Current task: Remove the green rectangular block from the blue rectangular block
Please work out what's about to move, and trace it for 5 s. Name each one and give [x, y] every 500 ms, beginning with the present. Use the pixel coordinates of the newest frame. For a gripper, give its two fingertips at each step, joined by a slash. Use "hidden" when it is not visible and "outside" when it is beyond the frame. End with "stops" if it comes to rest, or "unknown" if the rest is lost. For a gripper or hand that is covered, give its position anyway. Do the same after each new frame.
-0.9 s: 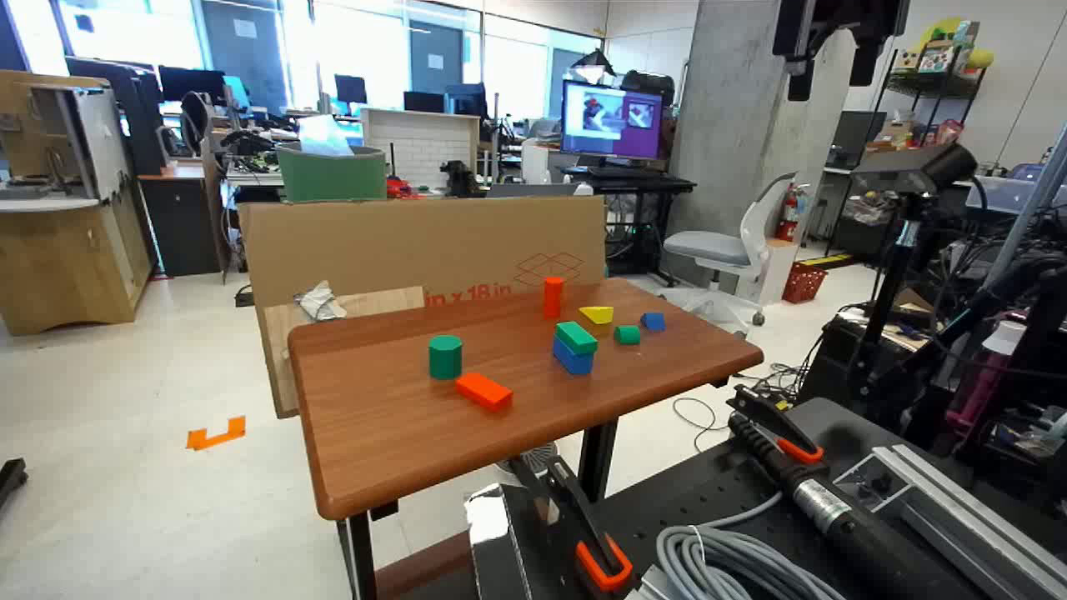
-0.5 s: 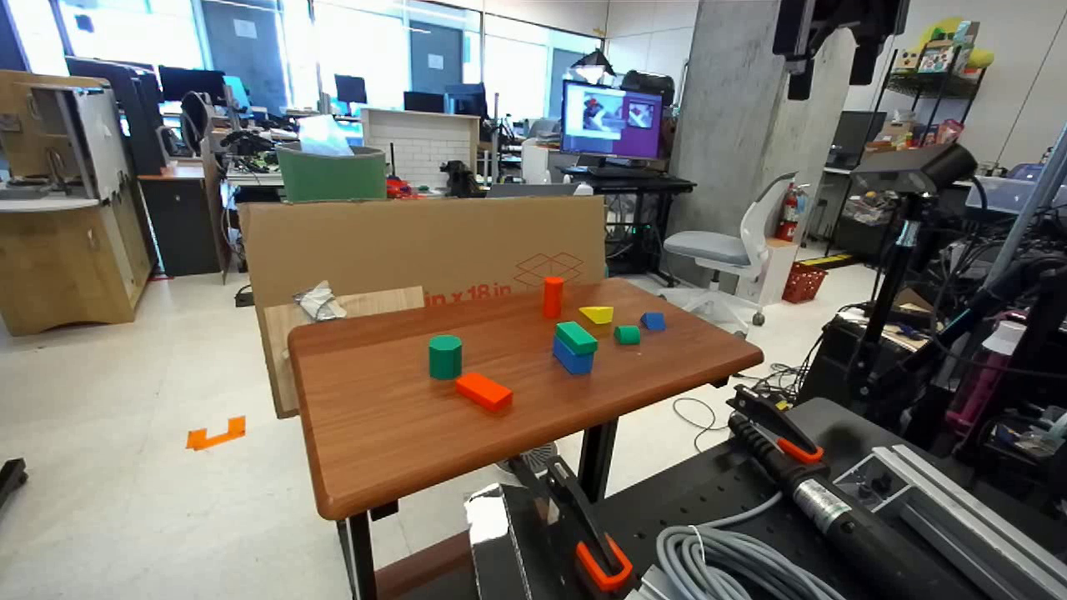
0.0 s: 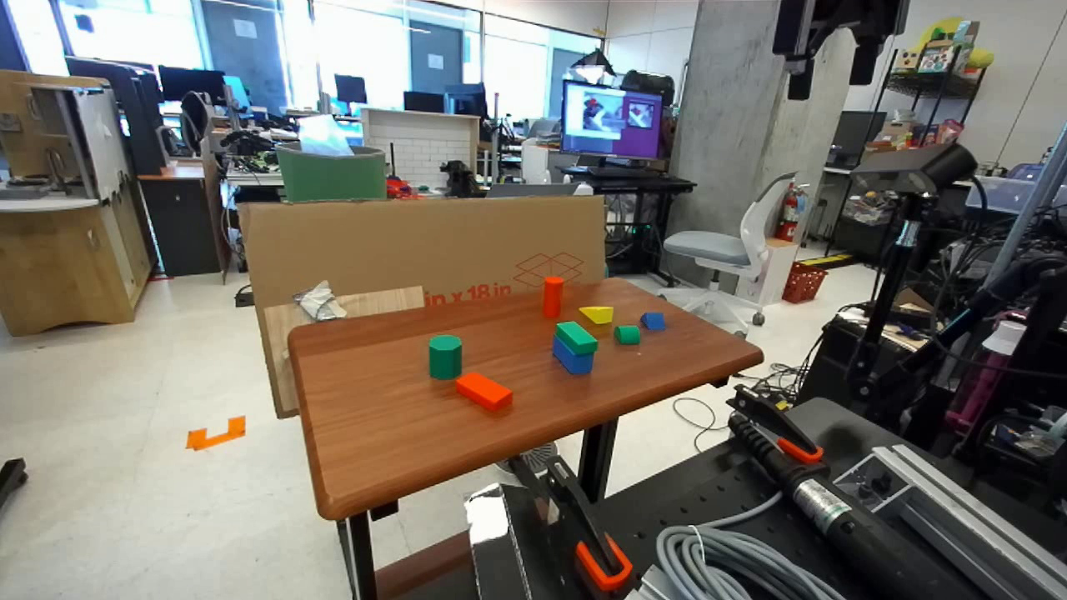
gripper: [861, 84]/[803, 99] [856, 88]/[800, 103] [772, 134]/[725, 152] [676, 212]/[642, 231] [633, 292]/[608, 316] [585, 317]/[548, 331] [586, 304]/[542, 314] [599, 322]/[549, 330] [594, 335]/[559, 342] [582, 341]/[564, 346] [556, 341]/[539, 346]

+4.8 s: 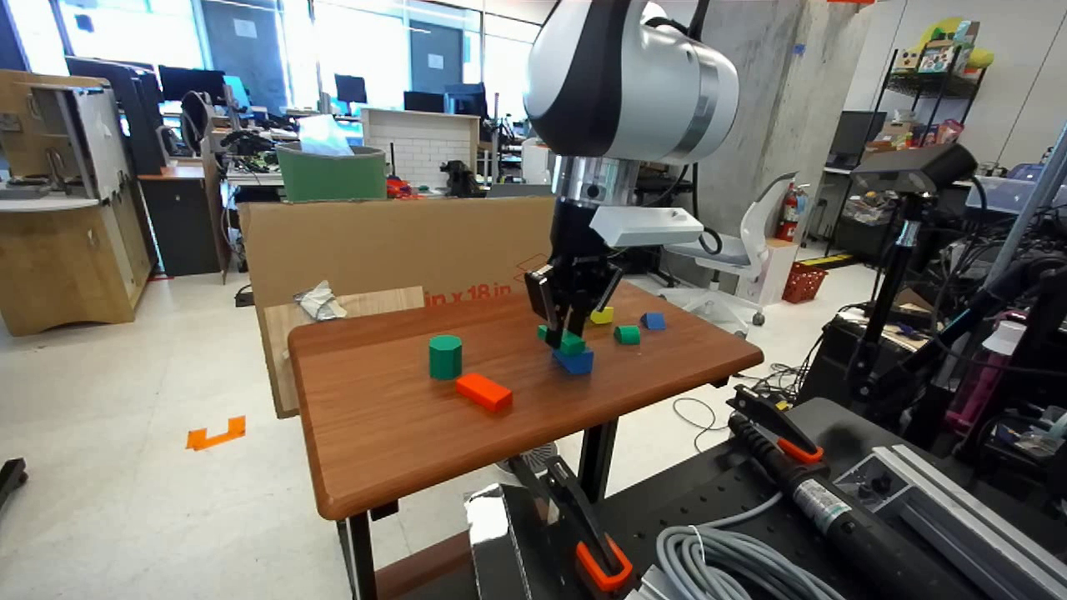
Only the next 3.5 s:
green rectangular block: [560, 338] [548, 346] [535, 354] [527, 357] stops
gripper: [572, 341]/[554, 346] [542, 345]/[524, 352] [538, 360]/[522, 368] [543, 353]/[510, 375] [554, 296]/[517, 321] [613, 268]/[578, 279] [669, 221]/[630, 218] [691, 216]/[650, 221]

